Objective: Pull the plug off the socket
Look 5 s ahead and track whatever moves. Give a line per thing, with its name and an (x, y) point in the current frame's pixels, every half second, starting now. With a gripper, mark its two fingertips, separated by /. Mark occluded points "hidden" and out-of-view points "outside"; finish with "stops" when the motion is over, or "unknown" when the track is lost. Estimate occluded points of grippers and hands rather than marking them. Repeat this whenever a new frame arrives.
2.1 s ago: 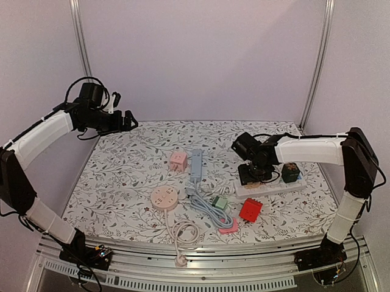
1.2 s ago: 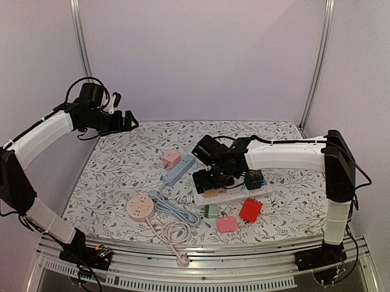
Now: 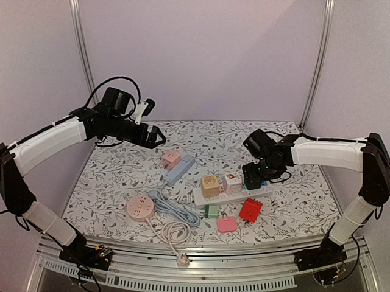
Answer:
robot's left gripper: (146, 135)/(165, 141) (192, 159)/(208, 170) (213, 164)/(227, 177) (217, 175)/(229, 190) (221, 179)/(229, 191) (223, 180)/(229, 190) stops
robot's right gripper: (246, 179)/(265, 175) (245, 181)/(258, 178) (242, 183)/(255, 180) (242, 184)/(255, 181) (242, 184)/(255, 181) (242, 184)/(255, 181) (243, 184)/(256, 181) (244, 186)/(257, 183) (244, 186)/(257, 183) (245, 185)/(258, 183) (245, 183)/(258, 180)

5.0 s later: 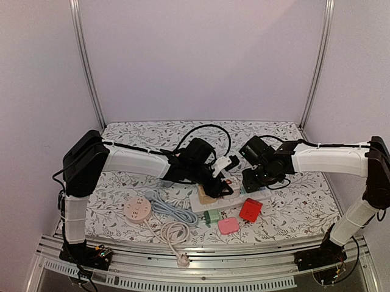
dark green cube plug: (251, 182) (246, 180) (262, 169) (255, 167) (252, 168) (249, 169) (256, 170) (262, 171) (262, 171) (262, 171) hidden
robot's left gripper: (225, 182)/(231, 192) (225, 181)/(231, 192) (225, 181)/(231, 191) (222, 171)/(234, 185) (210, 170)/(224, 183) (208, 170)/(222, 183) (200, 173)/(214, 183) (197, 177)/(210, 188) (198, 185)/(208, 196) (202, 186)/(210, 196) (207, 187)/(215, 197)
robot's right gripper: (245, 183)/(259, 180) (241, 181)/(255, 177) (256, 170)/(270, 169) (250, 166)/(262, 166) (242, 168)/(254, 169) (239, 166)/(257, 169) (247, 166)/(268, 169) (259, 160)/(281, 161) (251, 167)/(273, 165) (245, 172)/(267, 169) (233, 184)/(252, 180)

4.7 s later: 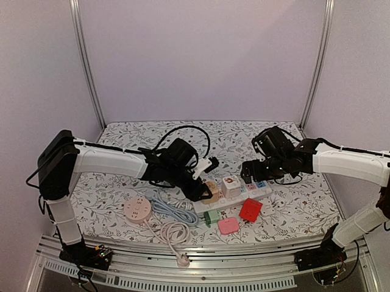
white power strip: (232, 197) (235, 197) (237, 197) (237, 197) (237, 197) (238, 197) (238, 197) stops
beige cube plug: (210, 192) (213, 193) (215, 193) (215, 193) (215, 193) (216, 192) (216, 193) stops
robot's left gripper: (203, 186)/(211, 196) (207, 187)/(215, 197) (208, 187)/(216, 196) (208, 187)/(216, 196) (208, 187)/(216, 196) (208, 186)/(216, 196) (209, 187)/(217, 196) stops
robot's right gripper: (241, 176)/(263, 173) (229, 186)/(247, 182) (227, 187)/(242, 183) (228, 186)/(242, 183) (229, 186)/(243, 183) (231, 185)/(244, 183) (229, 188)/(243, 184) stops

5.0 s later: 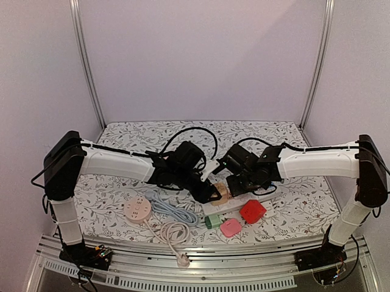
white cube plug: (238, 187) (239, 186) (240, 186) (239, 186) (238, 186) hidden hidden hidden hidden hidden (240, 163)
robot's right gripper: (231, 188)/(246, 183) (233, 186)/(247, 184) (234, 186)/(248, 184) (232, 186)/(246, 183) (233, 186)/(247, 182) (243, 170)/(257, 169) (234, 164)/(248, 164) (227, 168)/(240, 169) (226, 166)/(241, 168) (227, 167)/(246, 170) (236, 162)/(257, 164)

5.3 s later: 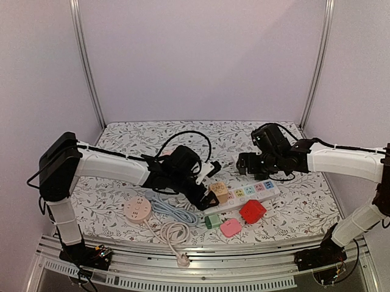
robot's left gripper: (203, 188)/(218, 204) (192, 189)/(207, 204) (189, 194)/(203, 207) (193, 198)/(201, 207) (193, 201)/(199, 207) (193, 201)/(199, 207) (194, 201)/(199, 206) stops
robot's right gripper: (237, 166)/(258, 166) (216, 184)/(239, 179) (208, 194)/(229, 188) (208, 197)/(227, 191) (210, 196)/(226, 191) (211, 194)/(225, 191) (212, 193)/(226, 190) (213, 194)/(228, 191) stops

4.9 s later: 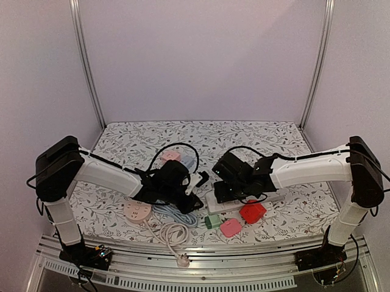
robot's right gripper: (216, 194)/(230, 191) (214, 195)/(229, 190) (217, 193)/(231, 190) (217, 192)/(231, 191) (216, 193)/(231, 191) (214, 194)/(229, 190) (217, 192)/(232, 190) (218, 191)/(232, 190) (217, 192)/(232, 190) (215, 188)/(231, 184) (233, 175)/(248, 174)

